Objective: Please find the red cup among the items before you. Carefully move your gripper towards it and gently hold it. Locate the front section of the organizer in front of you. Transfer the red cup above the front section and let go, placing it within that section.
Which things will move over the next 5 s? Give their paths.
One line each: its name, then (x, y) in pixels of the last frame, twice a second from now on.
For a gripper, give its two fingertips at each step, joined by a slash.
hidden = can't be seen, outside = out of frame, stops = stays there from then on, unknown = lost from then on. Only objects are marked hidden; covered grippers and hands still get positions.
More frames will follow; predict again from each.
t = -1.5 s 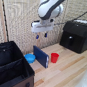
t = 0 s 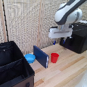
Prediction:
red cup: (55, 58) (55, 58) (55, 58) (55, 58) (55, 58) (55, 58) (56, 58) (57, 49) (55, 41) (49, 38) (40, 39)
gripper: (63, 42)/(55, 43) (65, 46)/(57, 46) (65, 51)/(58, 52) (64, 55)/(57, 56) (63, 58)/(56, 59) (62, 58)/(57, 59) (60, 57)/(60, 57) (61, 49)/(61, 49) (61, 41)/(60, 41) (53, 38)/(53, 38) (44, 40)/(44, 40)

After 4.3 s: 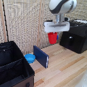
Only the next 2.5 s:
red cup: (52, 38) (43, 39) (35, 39) (27, 44) (20, 50) (13, 54)
gripper: (57, 38)/(56, 38) (48, 39)/(47, 39) (40, 40)/(39, 40) (32, 38)/(32, 38) (23, 44)/(23, 44) (20, 57)/(20, 57)

